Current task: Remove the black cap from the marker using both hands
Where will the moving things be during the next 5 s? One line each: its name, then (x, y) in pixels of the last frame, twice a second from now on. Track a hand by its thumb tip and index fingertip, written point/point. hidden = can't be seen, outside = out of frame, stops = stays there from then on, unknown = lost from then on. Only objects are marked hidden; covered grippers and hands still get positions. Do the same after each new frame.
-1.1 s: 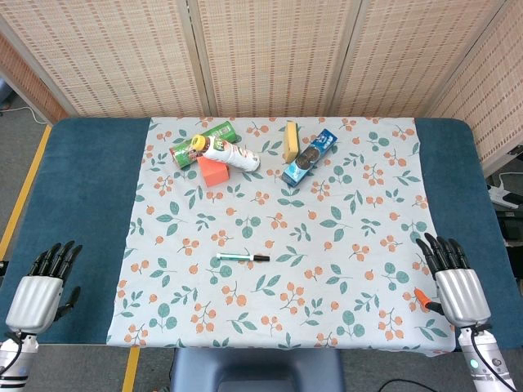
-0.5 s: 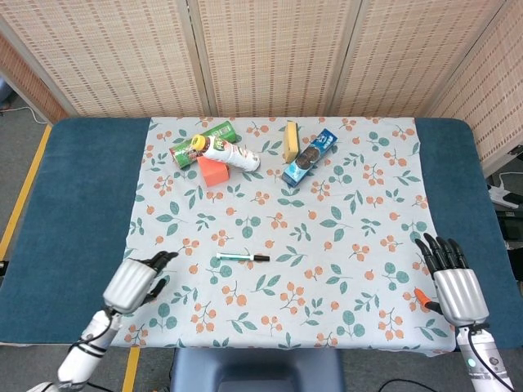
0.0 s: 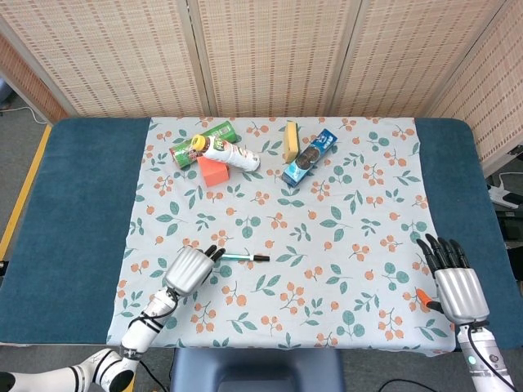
white and teal marker: (238, 257) (238, 257) (238, 257) (237, 258) (238, 259) (239, 258) (241, 259) (243, 261) (244, 264) stops
left robot hand: (212, 268)/(225, 250) (230, 263)/(240, 249) (231, 262)/(239, 251) (231, 262)/(239, 252) (232, 262)/(239, 252) (232, 262)/(239, 252) (230, 263)/(238, 252) (233, 265)/(239, 255) (234, 269)/(241, 259) stops
right robot hand: (417, 289)/(418, 239) (420, 289)/(421, 238) (421, 289)/(422, 238) (421, 289)/(422, 238) (417, 289)/(418, 238) (384, 287)/(382, 243) (311, 278)/(304, 251) (274, 271)/(270, 253) (267, 271)/(265, 257) stops

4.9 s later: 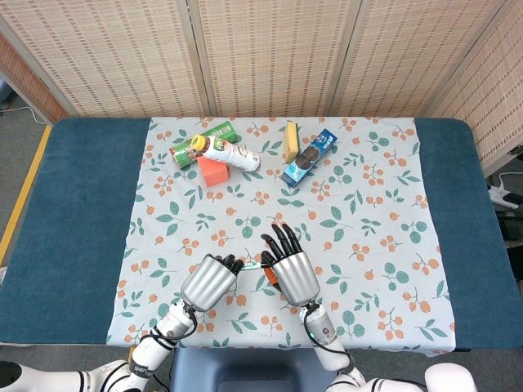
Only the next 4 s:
white and teal marker: (246, 266) (246, 265) (245, 265) (247, 264) (250, 263) (246, 258) (236, 256) (221, 264) (217, 269)
black marker cap: (270, 265) (269, 265) (269, 264) (271, 263) (274, 262) (285, 276) (302, 288) stops
left robot hand: (236, 270)/(243, 262) (236, 269)/(243, 261) (235, 269)/(242, 259) (235, 268)/(242, 258) (238, 268)/(245, 259) (231, 264)/(239, 254) (219, 262)/(227, 250) (204, 268)/(214, 253) (199, 270)/(217, 242)
right robot hand: (266, 269)/(263, 257) (266, 269)/(263, 258) (266, 268)/(265, 256) (268, 267)/(268, 255) (271, 267)/(270, 255) (282, 261)/(282, 251) (296, 258)/(297, 249) (311, 265)/(310, 254) (317, 268)/(316, 256)

